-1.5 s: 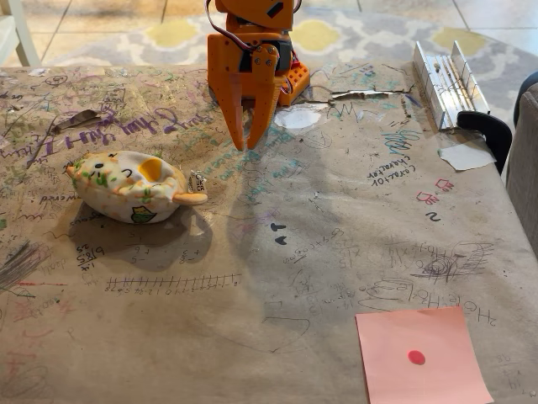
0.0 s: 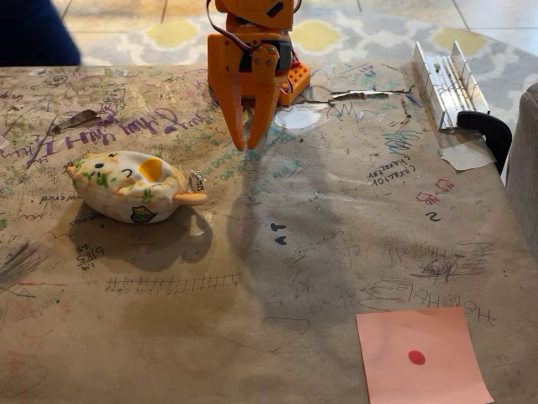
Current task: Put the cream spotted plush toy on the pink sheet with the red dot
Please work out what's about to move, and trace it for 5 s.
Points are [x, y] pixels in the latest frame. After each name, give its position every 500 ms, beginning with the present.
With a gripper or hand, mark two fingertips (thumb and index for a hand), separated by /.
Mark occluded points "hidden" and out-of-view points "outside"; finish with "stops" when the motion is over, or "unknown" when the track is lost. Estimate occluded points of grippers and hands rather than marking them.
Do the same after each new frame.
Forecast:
cream spotted plush toy: [130, 187] [130, 187] [130, 187] [130, 187] [130, 187] [130, 187] [130, 187] [130, 187] [127, 196] [121, 172] [178, 99]
human hand: outside outside [301, 57]/[288, 52] outside outside outside [13, 66]/[74, 66] [29, 60]/[83, 51] [33, 64]/[83, 52] [35, 65]/[86, 56] [50, 61]/[110, 57]
gripper: [242, 154]/[242, 154] [242, 154]/[242, 154] [242, 154]/[242, 154] [242, 154]/[242, 154] [242, 154]/[242, 154] [244, 154]/[244, 154] [212, 123]/[235, 119] [140, 132]/[141, 170] [132, 171]/[135, 218] [118, 177]/[119, 182] [228, 10]/[229, 10]

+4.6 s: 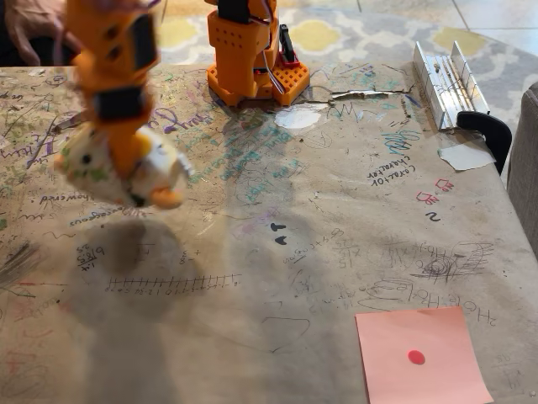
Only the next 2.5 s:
cream spotted plush toy: [120, 166] hidden hidden [365, 345] [387, 372] [387, 372]
human hand: [35, 65]/[87, 57] [54, 59]/[113, 55] [63, 55]/[121, 49] stops
gripper: [128, 167]/[128, 169] outside outside [301, 122]/[341, 138] [258, 63]/[283, 63] [266, 110]/[288, 110]

